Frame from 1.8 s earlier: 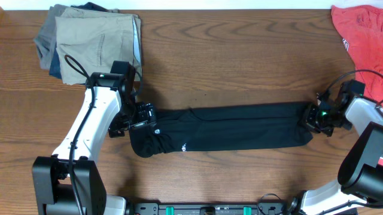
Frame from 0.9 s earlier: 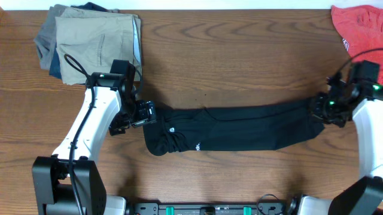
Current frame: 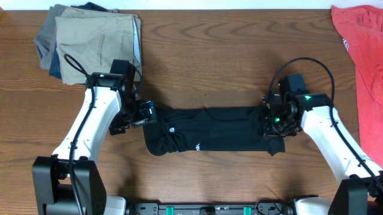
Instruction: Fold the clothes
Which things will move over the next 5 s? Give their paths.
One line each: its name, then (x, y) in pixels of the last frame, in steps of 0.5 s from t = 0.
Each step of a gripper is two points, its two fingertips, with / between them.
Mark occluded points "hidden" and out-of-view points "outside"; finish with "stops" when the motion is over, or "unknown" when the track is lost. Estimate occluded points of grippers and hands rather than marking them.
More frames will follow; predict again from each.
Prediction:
robot's right gripper: (259, 132)/(264, 133) (247, 124)/(274, 126) (241, 127)/(267, 128) (224, 136)/(248, 133) (233, 137)/(243, 136) (239, 135)/(239, 135) (243, 128)/(243, 128) (244, 121)/(244, 121) (244, 119)/(244, 119) (251, 118)/(251, 118) (251, 113)/(251, 113)

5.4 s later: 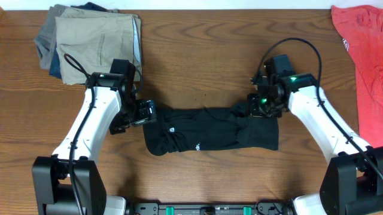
robot's left gripper: (127, 126)/(154, 119) (127, 126)/(154, 119) (127, 126)/(154, 119) (127, 126)/(154, 119) (127, 129)/(154, 122) (132, 128)/(158, 122) (131, 125)/(154, 116) (139, 134)/(160, 125) (149, 134)/(166, 126) (153, 136)/(169, 129) (141, 138)/(156, 123)
robot's right gripper: (246, 114)/(246, 114) (226, 120)/(242, 119) (266, 114)/(273, 115) (267, 119)/(267, 119) (275, 123)/(278, 124) (267, 99)/(294, 109) (292, 104)/(318, 119) stops

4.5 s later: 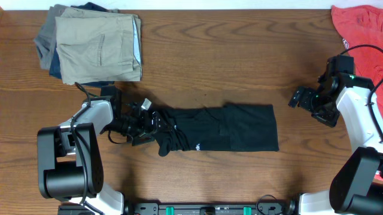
black garment: (215, 129) (215, 129) (214, 128) (214, 128) (214, 128) (215, 129) (217, 130) (220, 131) (219, 131) (211, 131) (196, 130)
robot's left gripper: (153, 136)/(169, 129) (141, 138)/(156, 123) (131, 115)/(148, 104) (130, 113)/(147, 103) (138, 115)/(153, 105) (154, 119)/(169, 111) (156, 125)/(169, 117) (156, 133)/(169, 125) (158, 136)/(159, 135) (144, 129)/(145, 129) (130, 115)/(130, 114)

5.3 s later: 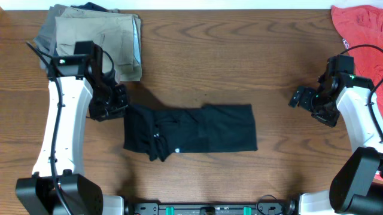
black garment: (190, 130) (193, 128) (208, 126) (210, 126) (211, 125) (214, 126) stops
robot's left gripper: (126, 111)/(127, 111) (160, 102)/(160, 102) (206, 100)/(206, 100) (223, 107)/(223, 107) (227, 103)/(227, 103) (231, 102)/(232, 102) (243, 111)/(244, 111) (247, 108)/(248, 108) (244, 109)/(253, 110) (236, 103)/(246, 104) (199, 110)/(206, 111)

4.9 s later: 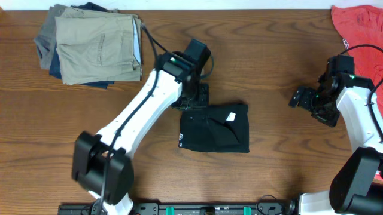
robot's left gripper: (196, 106)/(203, 106) (219, 126)/(225, 127) (227, 138)/(228, 138) (239, 110)/(241, 111) (239, 123)/(241, 123) (241, 122)/(243, 123) (207, 120)/(209, 121) (193, 146)/(194, 146) (205, 116)/(209, 116) (204, 117)/(208, 118) (195, 114)/(200, 115)

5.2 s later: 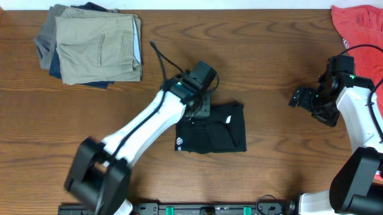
black garment: (211, 128) (211, 128) (213, 128) (214, 127) (214, 127) (214, 127) (214, 127) (216, 127) (211, 125) (175, 89) (141, 53)
robot's left gripper: (199, 106)/(204, 107) (217, 123)/(223, 123) (225, 122)/(230, 122) (201, 113)/(230, 116) (145, 115)/(173, 113) (160, 125)/(180, 126) (174, 131)/(190, 128) (188, 126)/(202, 124) (187, 123)/(189, 123) (156, 78)/(157, 78) (133, 47)/(135, 47)

